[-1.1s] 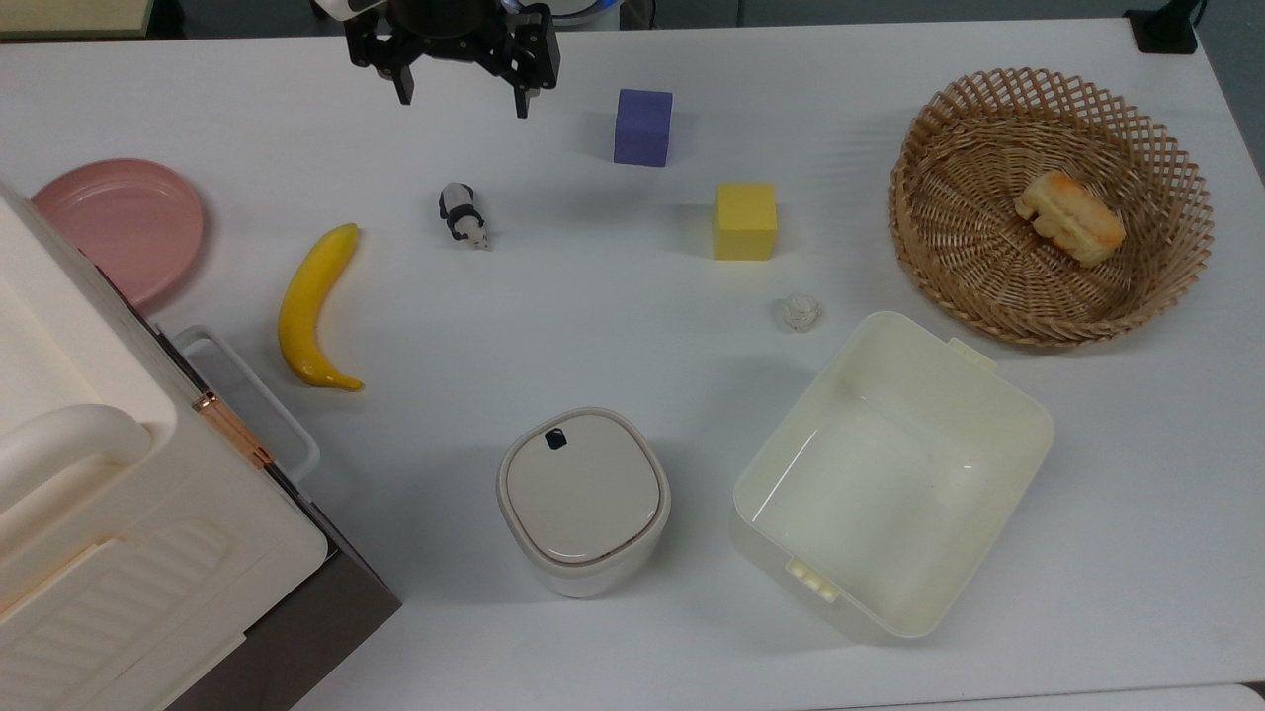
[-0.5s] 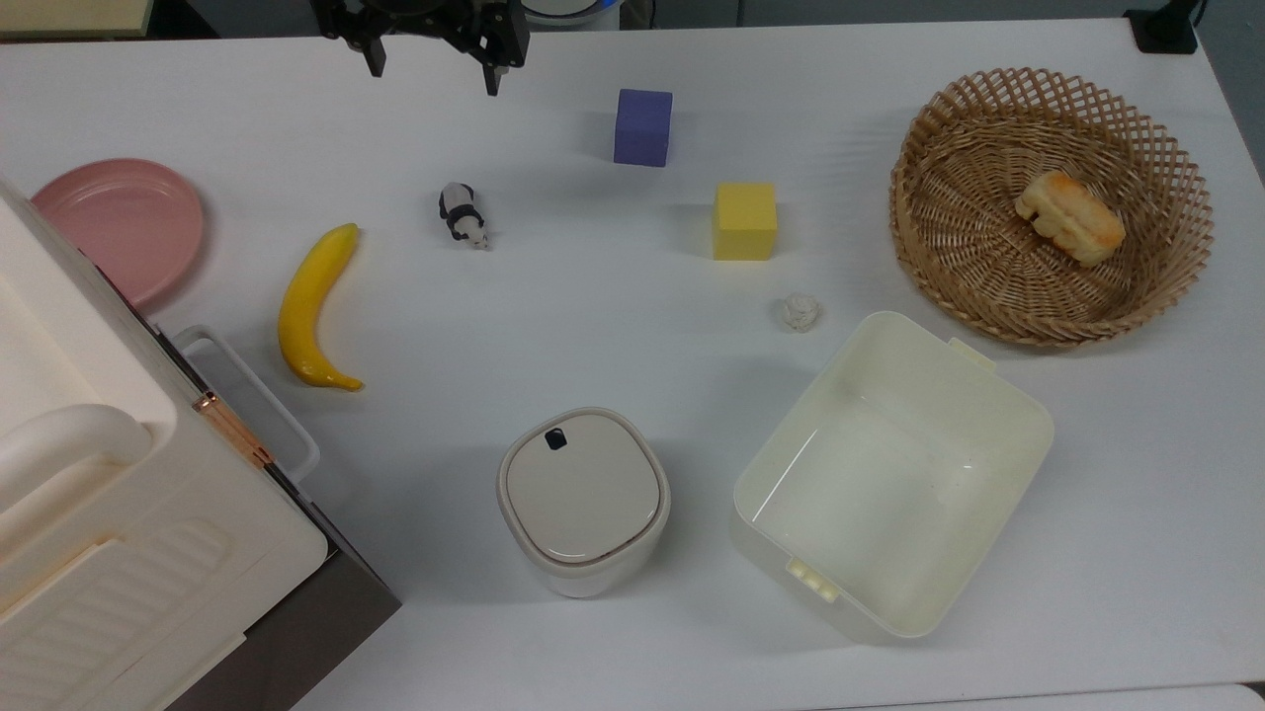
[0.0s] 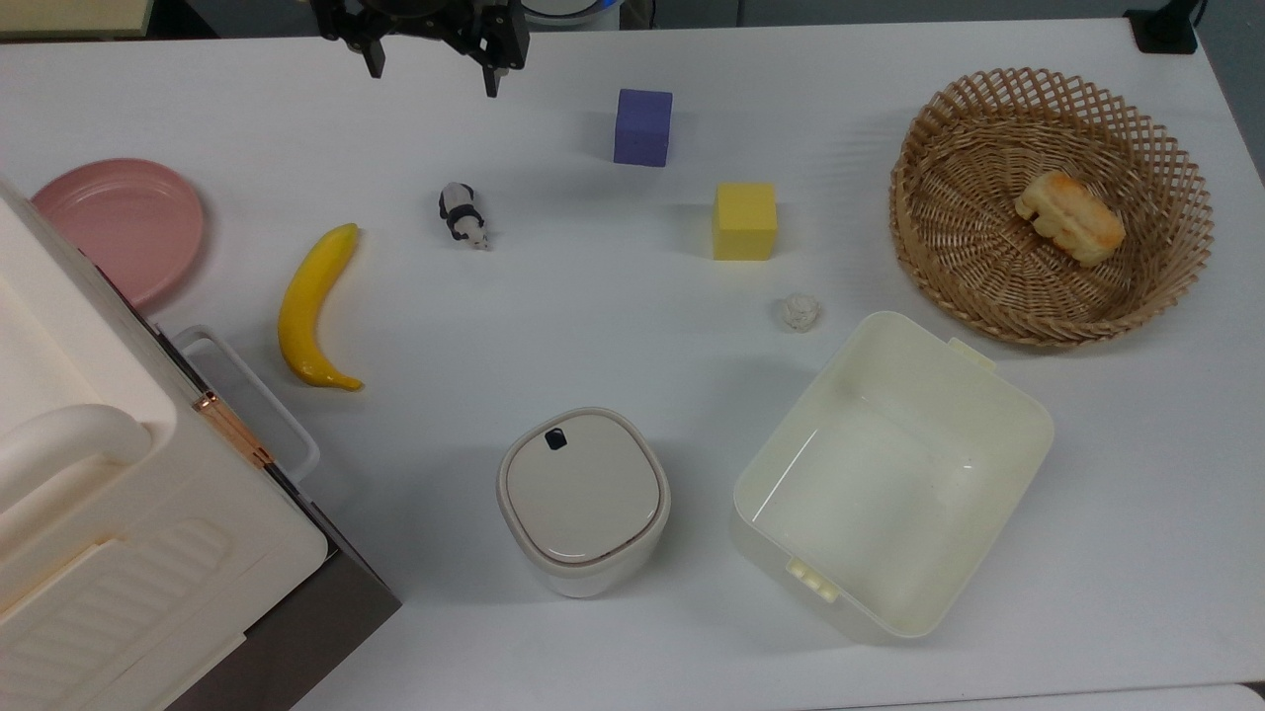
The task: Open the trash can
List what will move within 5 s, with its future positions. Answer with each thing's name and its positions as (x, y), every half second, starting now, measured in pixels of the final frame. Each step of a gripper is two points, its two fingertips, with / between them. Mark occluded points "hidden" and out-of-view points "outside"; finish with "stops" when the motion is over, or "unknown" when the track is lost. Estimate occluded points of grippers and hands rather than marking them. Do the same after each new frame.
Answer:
black robot gripper: (376, 77)/(490, 95) (391, 94)/(504, 121) (436, 185)/(543, 205) (496, 307)/(579, 315) (536, 379)/(586, 385) (551, 440)/(581, 446) (574, 459)/(600, 462) (496, 436)/(526, 440) (421, 281)/(492, 291) (381, 137)/(501, 149) (372, 137)/(492, 150)

